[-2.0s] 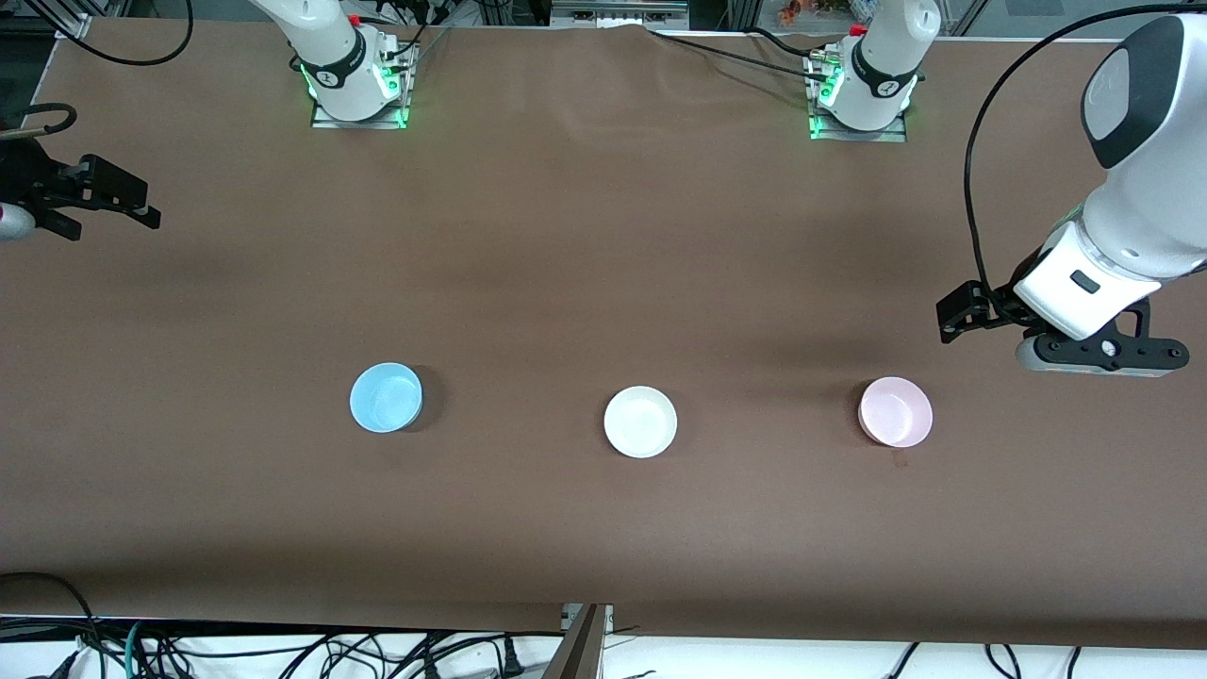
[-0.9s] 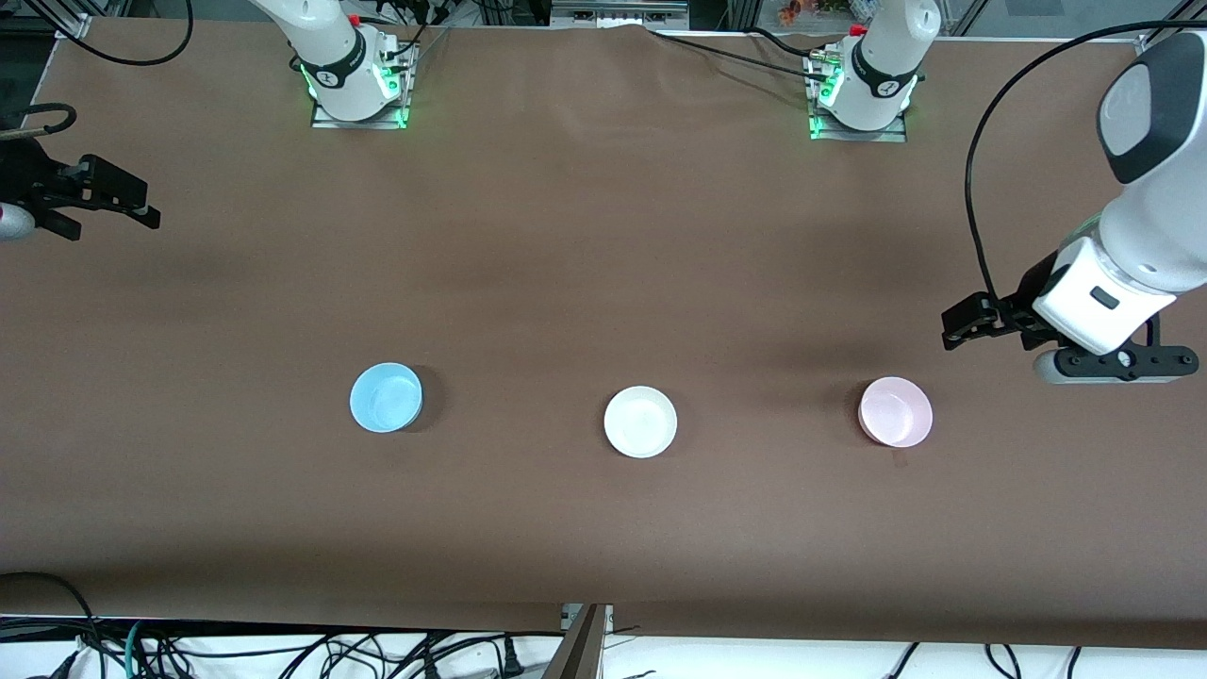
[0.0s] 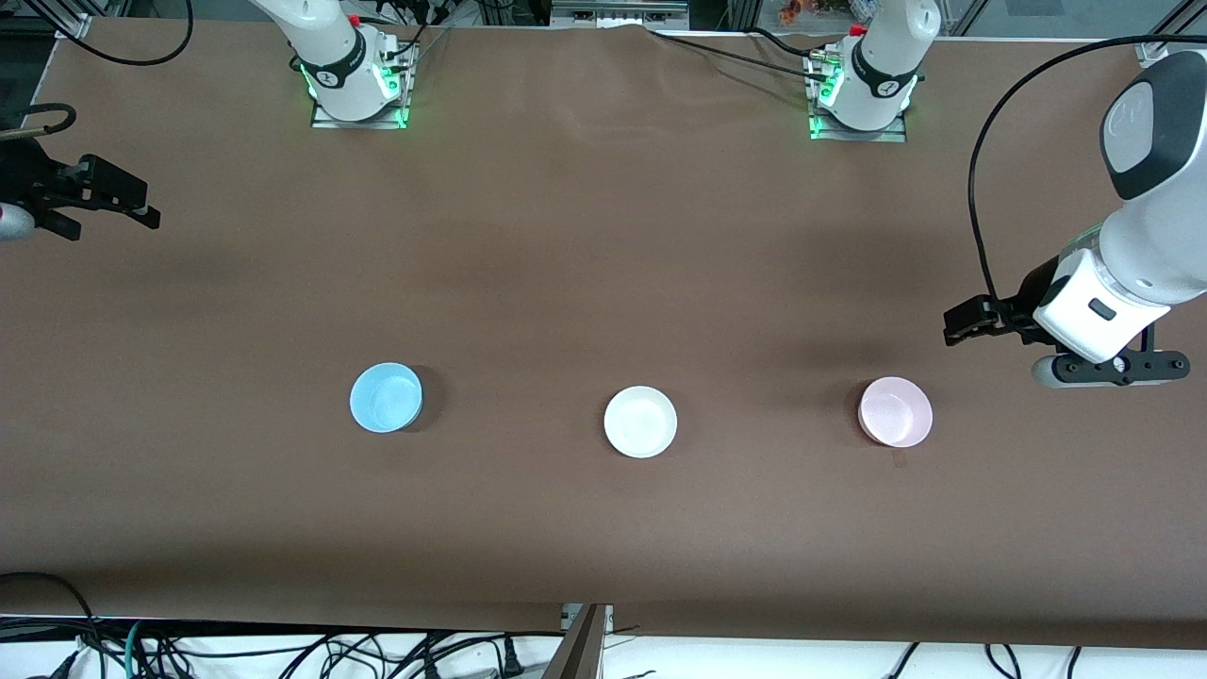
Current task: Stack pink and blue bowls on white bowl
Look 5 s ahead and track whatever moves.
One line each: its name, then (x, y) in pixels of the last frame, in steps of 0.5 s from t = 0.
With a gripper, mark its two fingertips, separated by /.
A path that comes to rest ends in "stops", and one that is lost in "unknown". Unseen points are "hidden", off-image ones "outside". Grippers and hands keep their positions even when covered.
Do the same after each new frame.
robot's left gripper: (949, 338)/(1019, 335) (946, 337)/(1016, 335) (938, 348)/(1007, 345) (927, 360)/(993, 358) (901, 385)/(964, 383) (858, 396)/(916, 397) (846, 398)/(900, 399) (842, 406)/(892, 407) stops
robot's right gripper: (81, 233)/(154, 222) (81, 233)/(154, 222) (81, 233)/(154, 222) (83, 239)/(155, 229) (94, 249)/(167, 239) (113, 267)/(183, 256) (138, 287)/(205, 277) (158, 307)/(222, 296) (172, 325)/(235, 313) (234, 370)/(292, 358) (301, 399)/(352, 393)

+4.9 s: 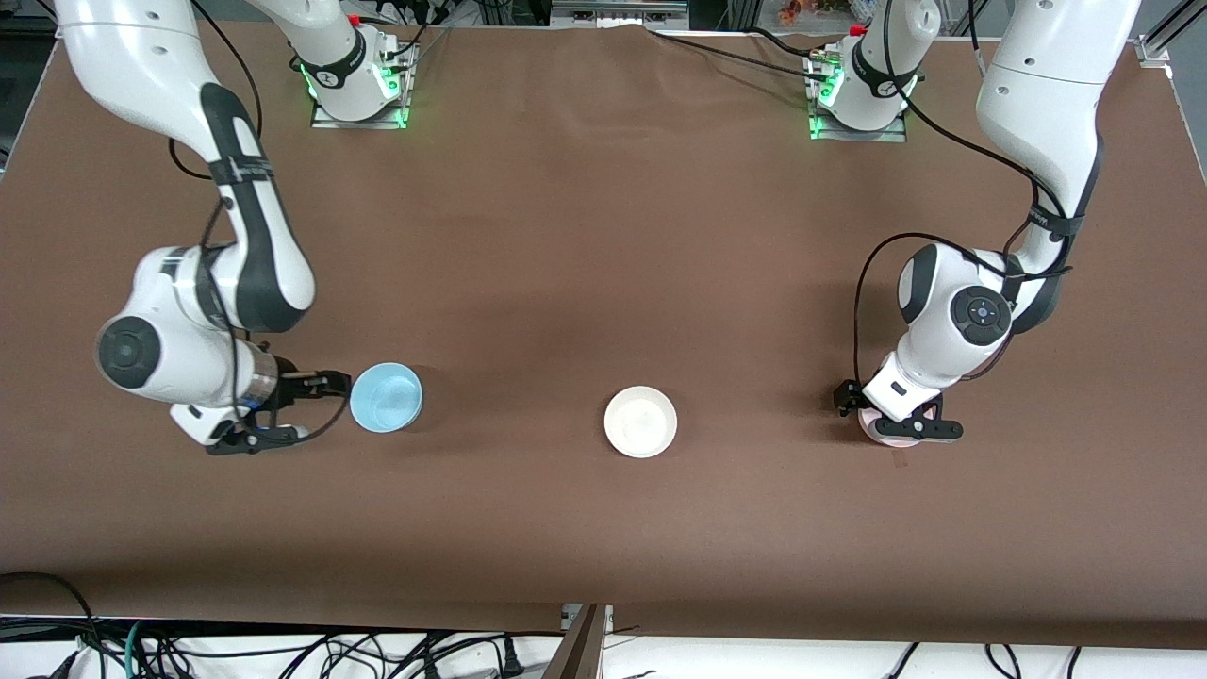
pink bowl: (896, 411) (896, 411) (896, 411) (896, 411) (898, 412) (900, 413) (892, 412) (874, 410) (855, 408) (816, 391) (764, 374)
blue bowl: (387, 398) (387, 398) (387, 398) (387, 398) (387, 397) (388, 395) (371, 386) (335, 369) (300, 351) (290, 347) (289, 347)
robot's left gripper: (843, 412)/(889, 414) (840, 411)/(884, 412) (843, 411)/(879, 412) (848, 412)/(872, 412) (851, 414)/(868, 414) (859, 415)/(868, 415) (866, 418)/(868, 418) (863, 427)/(865, 427) (828, 417)/(830, 417) (773, 396)/(775, 395) (725, 379)/(727, 378)
robot's right gripper: (293, 398)/(345, 391) (327, 396)/(370, 393) (337, 396)/(370, 394) (344, 396)/(366, 395) (350, 395)/(362, 394) (356, 395)/(357, 394) (349, 405)/(350, 404) (299, 379)/(300, 379) (249, 347)/(250, 347) stops

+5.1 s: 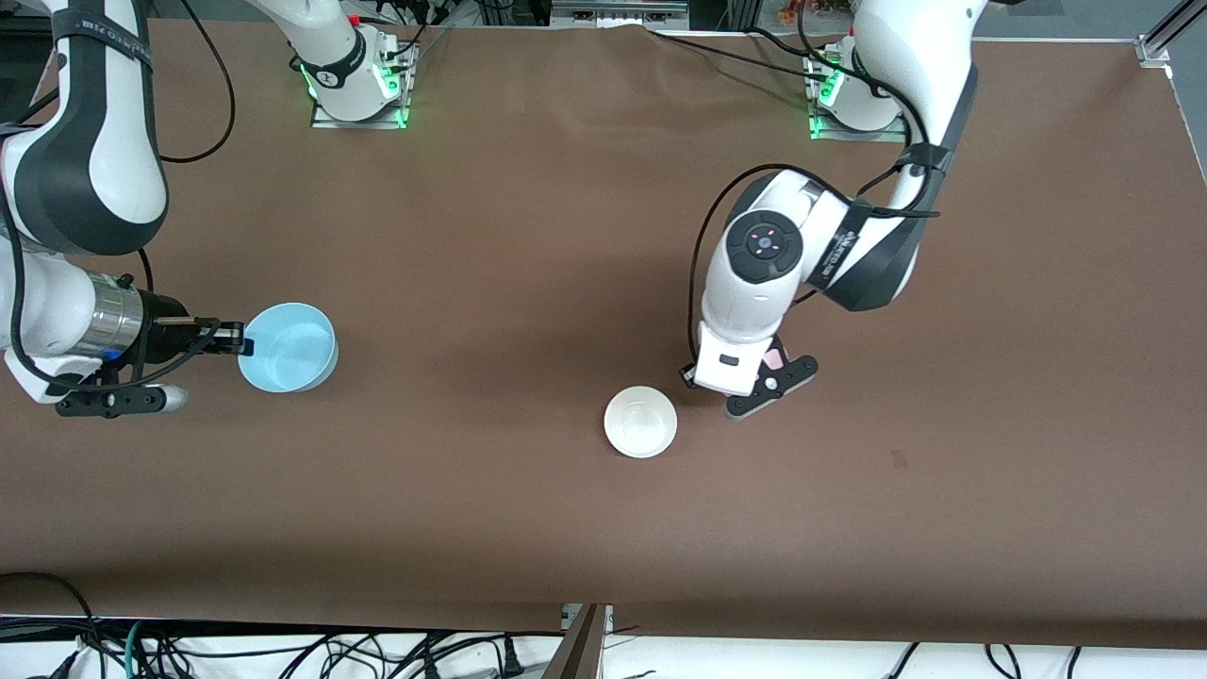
pink bowl: (749, 370) hidden hidden hidden hidden (656, 400) (649, 409) (647, 413) stops
robot's left gripper: (712, 381)/(714, 380) (672, 400)/(673, 398) (665, 417)/(666, 416) (651, 421)/(651, 420) (638, 413)/(639, 411) (636, 426)/(636, 425) (641, 434)/(642, 433) (640, 436)/(640, 434) (636, 434)/(637, 431) (636, 443)/(642, 424) (645, 447)/(651, 429)

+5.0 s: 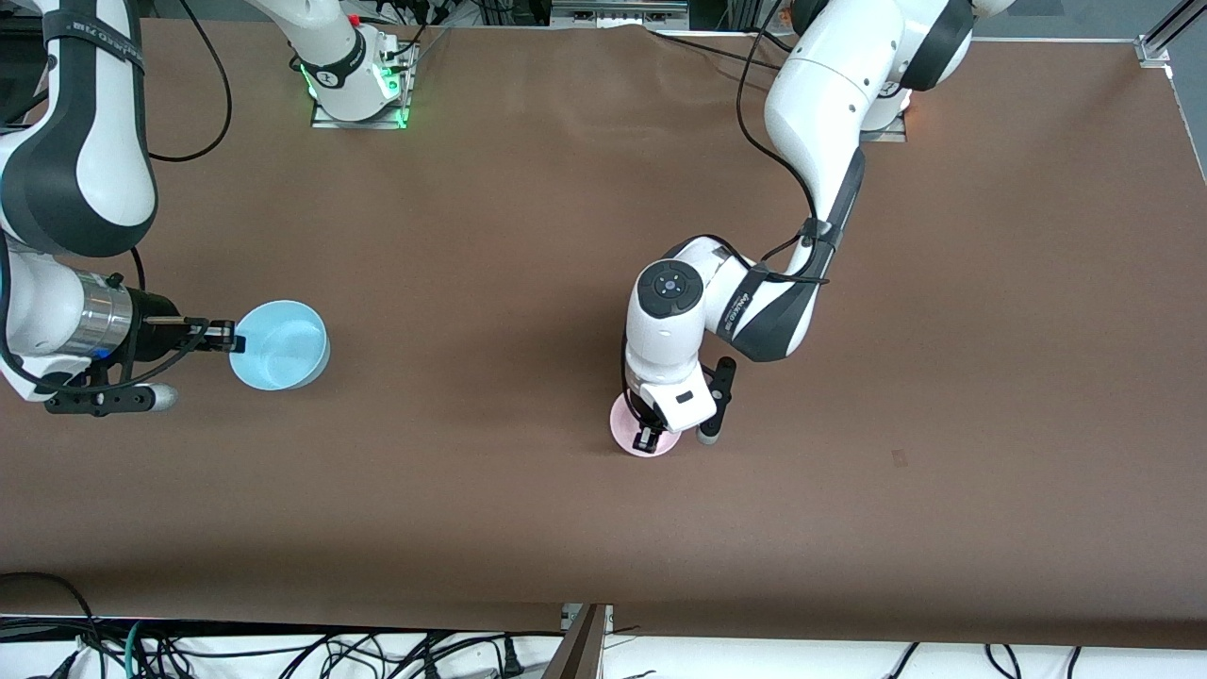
blue bowl: (279, 345) (332, 368) (386, 391) (439, 414) (536, 427) (608, 422) (638, 417) stops
robot's left gripper: (645, 447)/(651, 429) (670, 428)/(681, 411) (736, 418)/(754, 404) (835, 411)/(856, 401) (914, 410)/(938, 405) (973, 404)/(999, 403) (998, 388)/(1025, 390) (993, 363)/(1025, 367) (982, 359)/(1017, 364) (969, 356)/(1012, 363) (962, 351)/(1013, 359)
robot's right gripper: (239, 345)/(240, 344) (239, 344)/(240, 344) (262, 358)/(263, 358) (400, 407)/(401, 407) (508, 417)/(509, 418) (586, 404)/(587, 404) (611, 399)/(612, 399) (617, 397)/(617, 398) (620, 397)/(621, 398) (626, 398)/(626, 399) (621, 395)/(631, 402)

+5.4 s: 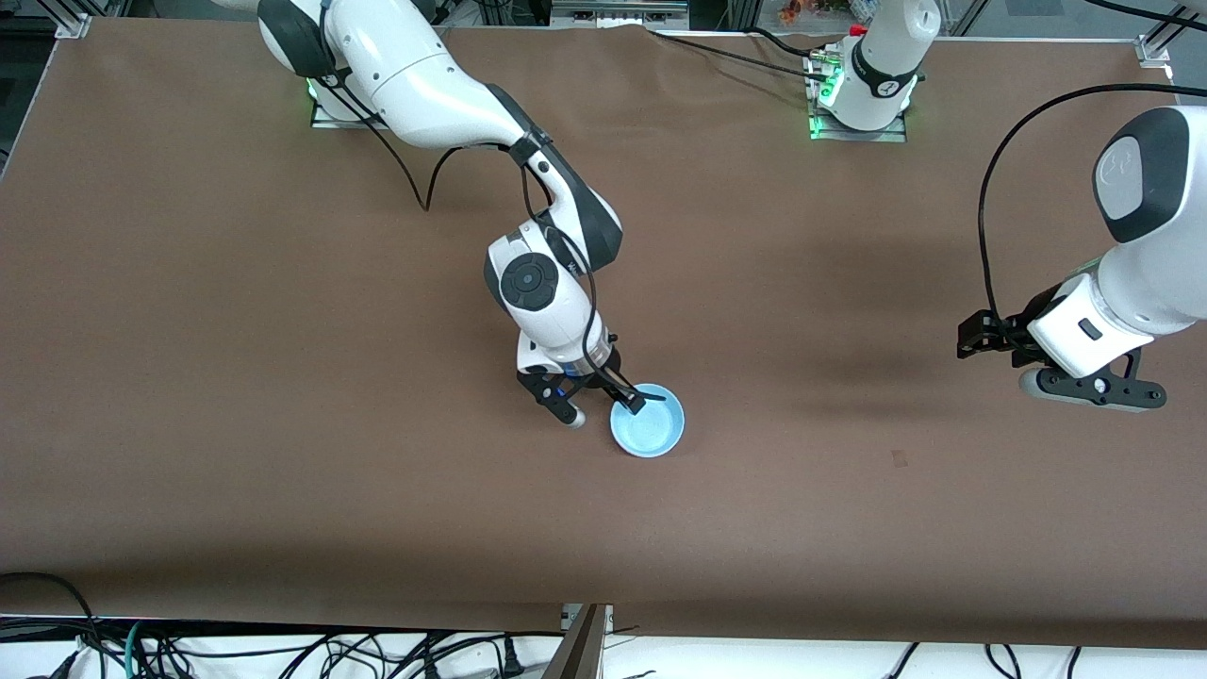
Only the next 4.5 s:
robot's left gripper: (961, 351)/(1011, 359) (960, 350)/(1011, 358) (959, 353)/(1011, 361) (959, 353)/(1011, 361) (971, 342)/(1025, 350) (974, 316)/(1029, 324) (1005, 293)/(1069, 302) (1009, 247)/(1086, 258) (1013, 232)/(1090, 242) (1007, 240)/(1083, 250)
robot's right gripper: (608, 386)/(635, 409) (553, 388)/(594, 420) (390, 389)/(440, 419) (208, 329)/(266, 348) (150, 241)/(216, 254) (156, 215)/(224, 225) (123, 227)/(192, 234) (121, 235)/(193, 242) stops

